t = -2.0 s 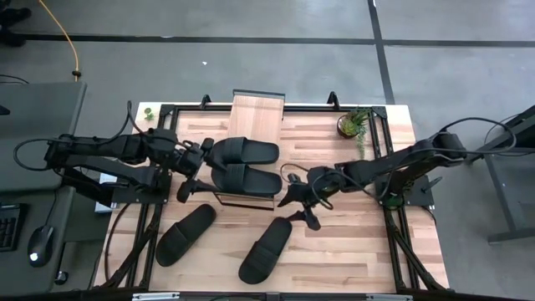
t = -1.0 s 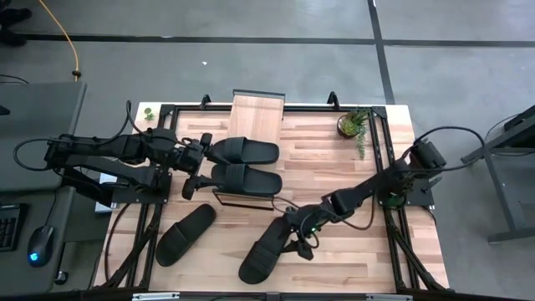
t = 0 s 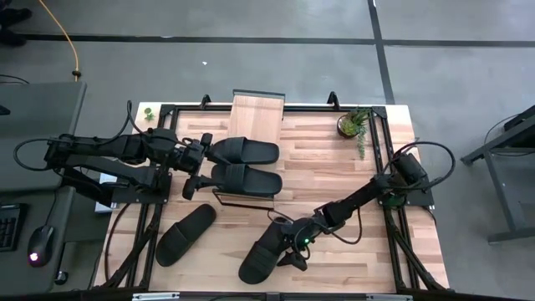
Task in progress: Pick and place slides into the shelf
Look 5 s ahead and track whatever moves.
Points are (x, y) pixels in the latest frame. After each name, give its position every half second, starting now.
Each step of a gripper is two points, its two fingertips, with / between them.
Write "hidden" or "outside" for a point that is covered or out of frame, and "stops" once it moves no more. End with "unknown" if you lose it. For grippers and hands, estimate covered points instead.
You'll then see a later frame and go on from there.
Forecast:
black slide sandal: (265, 250) (265, 250) (265, 250) (265, 250) (266, 251) (264, 249) (261, 250) (256, 253) (256, 256) (273, 256) (285, 254)
robot's left gripper: (231, 166)/(226, 183) (231, 165)/(226, 183) (231, 163)/(227, 181) (231, 163)/(227, 181) (231, 163)/(227, 181) (231, 163)/(227, 181) (233, 162)/(230, 179) (237, 161)/(235, 178) (237, 170)/(233, 187) (240, 172)/(234, 190) (240, 176)/(233, 193)
robot's right gripper: (277, 265)/(275, 254) (274, 266)/(272, 255) (274, 266)/(272, 255) (275, 263)/(274, 259) (276, 259)/(276, 258) (273, 255)/(273, 255) (271, 257)/(271, 257) (264, 259)/(264, 259) (258, 263)/(258, 263) (256, 263)/(256, 263) (264, 253)/(264, 253)

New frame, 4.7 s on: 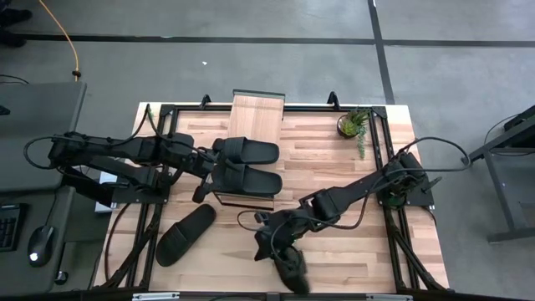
black slide sandal: (283, 255) (287, 253) (291, 252) (293, 250) (293, 249) (299, 229) (303, 222) (307, 225) stops
robot's left gripper: (240, 172)/(234, 190) (242, 177)/(236, 194) (241, 191)/(233, 207) (241, 197)/(232, 213) stops
robot's right gripper: (257, 261)/(257, 261) (268, 250)/(268, 250) (277, 242)/(277, 242) (280, 261)/(280, 261) (285, 280)/(285, 280) (296, 245)/(296, 245) (302, 220)/(302, 220) (288, 240)/(288, 240) (291, 256)/(291, 252) (290, 248)/(291, 232) (295, 237)/(296, 223)

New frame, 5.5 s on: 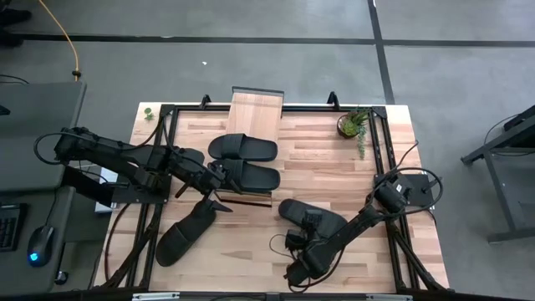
black slide sandal: (313, 218) (313, 217) (308, 214) (303, 211) (295, 215) (287, 220) stops
robot's left gripper: (241, 195)/(233, 212) (241, 195)/(233, 212) (244, 187)/(238, 204) (246, 178)/(242, 196) (257, 187)/(251, 205) stops
robot's right gripper: (303, 228)/(305, 217) (304, 223)/(305, 219) (303, 219)/(303, 217) (305, 217)/(306, 215) (297, 214)/(297, 214) (302, 216)/(302, 216) (295, 249)/(295, 249) (289, 264)/(288, 264) (290, 262)/(289, 262) (299, 254)/(299, 254) (304, 250)/(304, 250)

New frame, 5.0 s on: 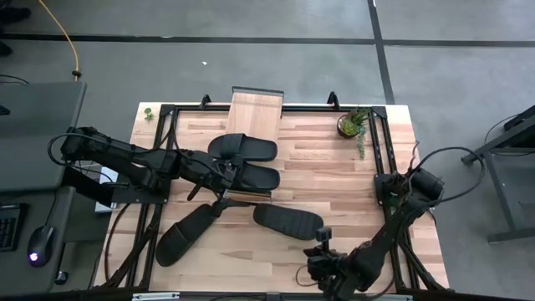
robot's right gripper: (304, 250)/(304, 250) (304, 247)/(304, 247) (308, 250)/(308, 250) (308, 248)/(308, 248) (308, 246)/(308, 246) (306, 246)/(306, 240) (305, 245)/(306, 233) (310, 236)/(313, 225) (308, 232)/(310, 223) (308, 228)/(309, 224) (312, 225)/(313, 222)

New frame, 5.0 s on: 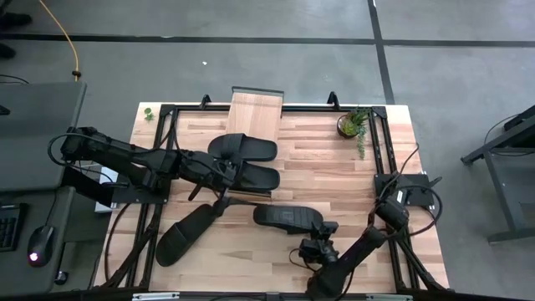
black slide sandal: (288, 218) (286, 224) (293, 219) (296, 214) (289, 206) (283, 198) (277, 190) (273, 185) (270, 179) (264, 157) (257, 110)
robot's left gripper: (256, 186)/(251, 203) (256, 185)/(251, 203) (257, 181)/(252, 199) (256, 187)/(250, 205) (256, 189)/(250, 207) (257, 183)/(253, 201) (262, 179)/(259, 197) (262, 182)/(261, 189) (261, 180)/(261, 183) (251, 151)/(252, 153) (241, 109)/(242, 111)
robot's right gripper: (312, 225)/(313, 222) (311, 224)/(312, 222) (321, 218)/(322, 216) (324, 212)/(325, 210) (318, 197)/(319, 195) (319, 185)/(320, 183) (307, 188)/(308, 186) (307, 188)/(308, 186) (307, 189)/(308, 185) (306, 183)/(309, 174) (309, 147)/(313, 139)

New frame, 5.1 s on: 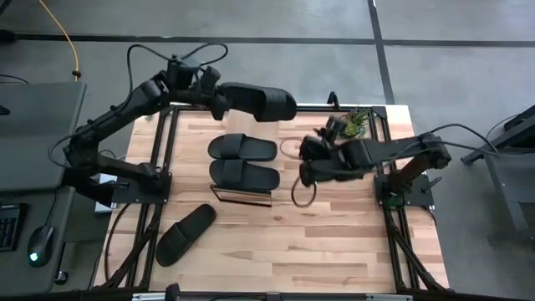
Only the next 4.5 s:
robot's left gripper: (240, 102)/(241, 104) (237, 97)/(238, 97) (238, 104)/(238, 103) (240, 104)/(241, 103) (245, 98)/(246, 97) (239, 102)/(240, 100) (241, 108)/(242, 107) (241, 105)/(243, 102) (239, 111)/(243, 106) (231, 108)/(236, 101)
robot's right gripper: (310, 138)/(314, 130) (281, 130)/(284, 121) (273, 128)/(279, 121) (271, 130)/(276, 122) (271, 129)/(276, 121) (272, 127)/(277, 120) (272, 126)/(278, 118) (273, 122)/(278, 114) stops

